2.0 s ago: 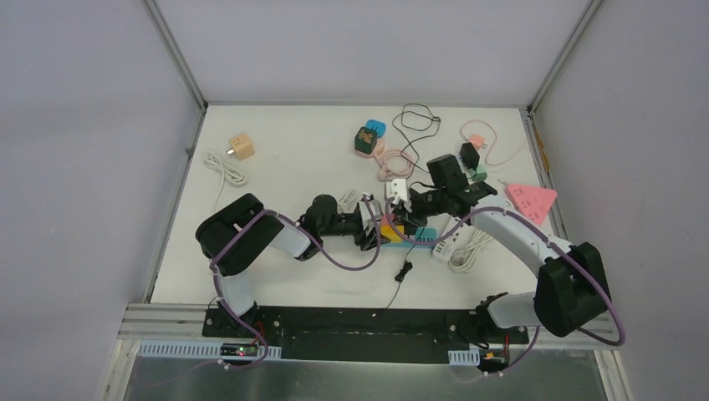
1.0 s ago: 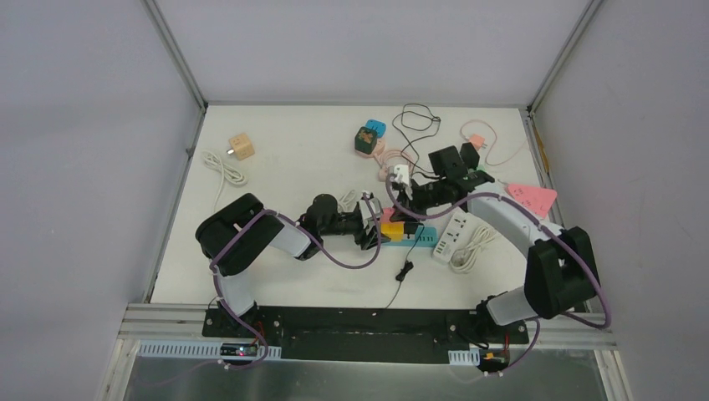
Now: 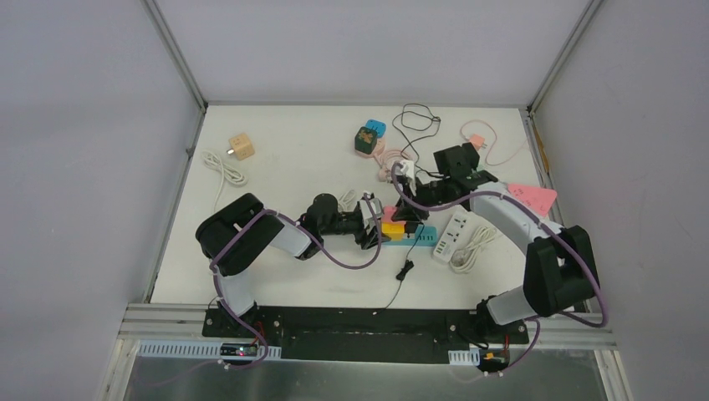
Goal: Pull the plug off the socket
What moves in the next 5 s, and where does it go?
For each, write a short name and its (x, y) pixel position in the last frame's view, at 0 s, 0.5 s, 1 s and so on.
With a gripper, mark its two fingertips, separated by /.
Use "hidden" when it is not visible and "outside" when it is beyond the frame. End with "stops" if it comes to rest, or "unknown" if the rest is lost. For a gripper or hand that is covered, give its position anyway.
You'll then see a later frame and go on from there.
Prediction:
pink plug adapter: (391, 214) (392, 217) (393, 220) (395, 219) (399, 216) (408, 215) (409, 218) (408, 218) (407, 219) (403, 225) (399, 229)
robot's left gripper: (387, 217)/(392, 233) (389, 218)/(393, 235) (392, 215)/(396, 232) (392, 218)/(396, 235) (391, 216)/(395, 232) (381, 217)/(389, 242) (376, 208)/(387, 232) (369, 205)/(383, 227) (370, 205)/(381, 226) (384, 217)/(390, 239) (394, 231)/(397, 244)
robot's right gripper: (392, 218)/(392, 214) (394, 221)/(395, 216) (397, 217)/(398, 213) (394, 221)/(394, 216) (400, 217)/(400, 213) (408, 218)/(409, 214) (408, 221)/(409, 217) (407, 220)/(408, 216) (404, 221)/(405, 218) (401, 230)/(400, 227) (397, 232)/(397, 228)

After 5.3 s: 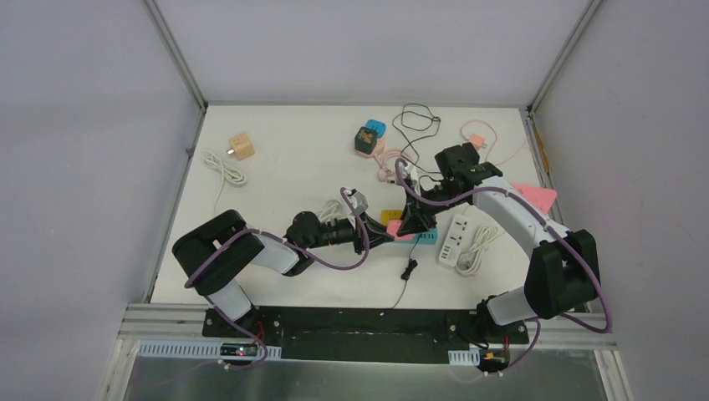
pink plug adapter: (399, 230) (394, 239) (372, 216) (334, 188) (297, 171) (275, 169) (256, 172) stops
robot's left gripper: (395, 236)/(395, 237) (389, 242)/(390, 243) (367, 221)/(368, 222) (332, 193)/(333, 193) (297, 174)/(298, 174) (266, 171)/(267, 170) (259, 171)/(260, 170) (253, 171)/(254, 170) (252, 177)/(259, 162) (245, 172)/(255, 155) (333, 166)/(353, 182)
robot's right gripper: (397, 233)/(397, 229) (400, 236)/(400, 215) (404, 229)/(406, 208) (403, 225)/(406, 205) (402, 224)/(406, 203) (402, 224)/(406, 203) (403, 224)/(406, 204) (403, 226)/(406, 205) (403, 226)/(407, 206) (406, 228)/(409, 207) (425, 232)/(428, 201)

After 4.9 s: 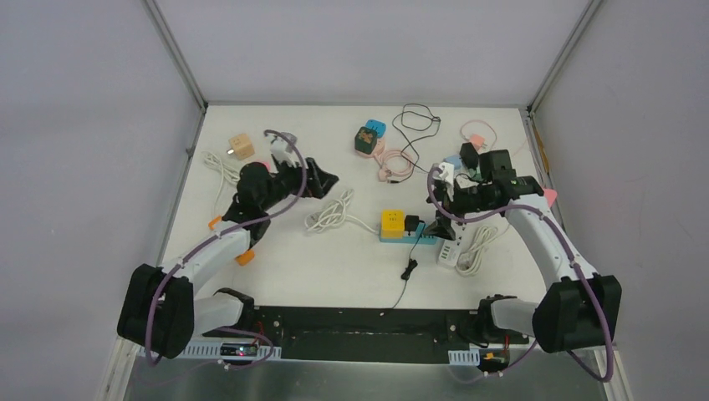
robot's left gripper: (316, 168)/(338, 175) (375, 144)/(383, 177) (370, 177)/(375, 206) (375, 191)/(375, 220) (389, 200)/(385, 228) (398, 212)/(394, 239) (396, 213)/(395, 241) (400, 219)/(399, 236) stops
robot's right gripper: (422, 232)/(426, 202) (426, 224)/(426, 192) (412, 227)/(413, 199) (410, 232)/(410, 211) (407, 227)/(407, 220) (407, 227)/(407, 220) (407, 227)/(407, 220) (409, 230)/(409, 222) (411, 228)/(411, 221) (410, 231)/(409, 224) (409, 234)/(407, 227)

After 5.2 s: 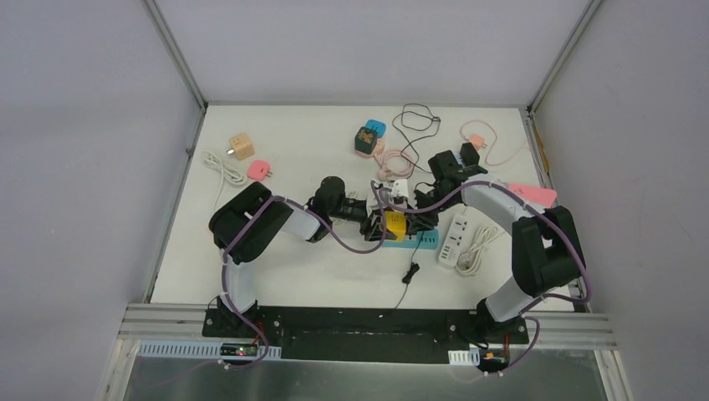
robot's left gripper: (400, 217)/(398, 234) (400, 217)/(398, 234) (399, 217)/(397, 235) (400, 217)/(398, 234) (401, 217)/(399, 235) (402, 217)/(399, 235) (403, 219)/(400, 236) (403, 219)/(400, 236) (403, 216)/(401, 233) (392, 199)/(397, 227) (378, 193)/(389, 218)

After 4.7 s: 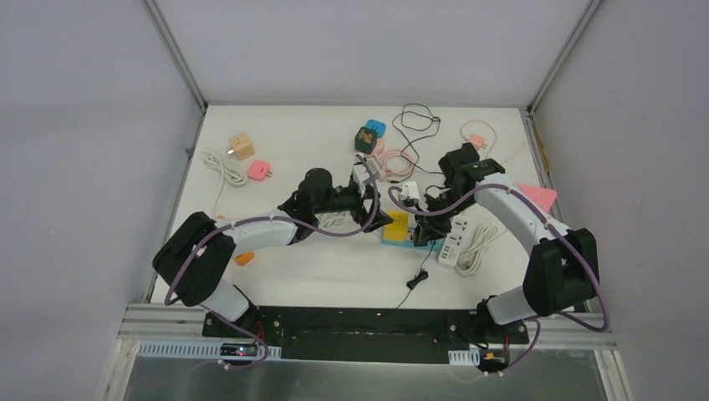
black plug with thin cord: (422, 236) (412, 232) (403, 215) (403, 214) (402, 214) (402, 216) (400, 217) (392, 218) (369, 209) (325, 152) (273, 122)
robot's left gripper: (384, 191)/(393, 218) (383, 206)/(394, 234) (386, 218)/(406, 243) (385, 208)/(405, 226) (391, 207)/(404, 220) (394, 210)/(405, 222) (401, 214)/(404, 219) (397, 217)/(402, 225) (367, 209)/(373, 215) (327, 150)/(335, 154) (276, 122)/(283, 121)
robot's right gripper: (418, 241)/(417, 234) (405, 233)/(405, 227) (400, 213)/(402, 210) (398, 214)/(401, 213) (398, 214)/(401, 213) (397, 215)/(400, 214) (395, 217)/(398, 216) (393, 219)/(404, 213) (406, 211)/(416, 202) (409, 203)/(424, 192) (410, 200)/(427, 189)

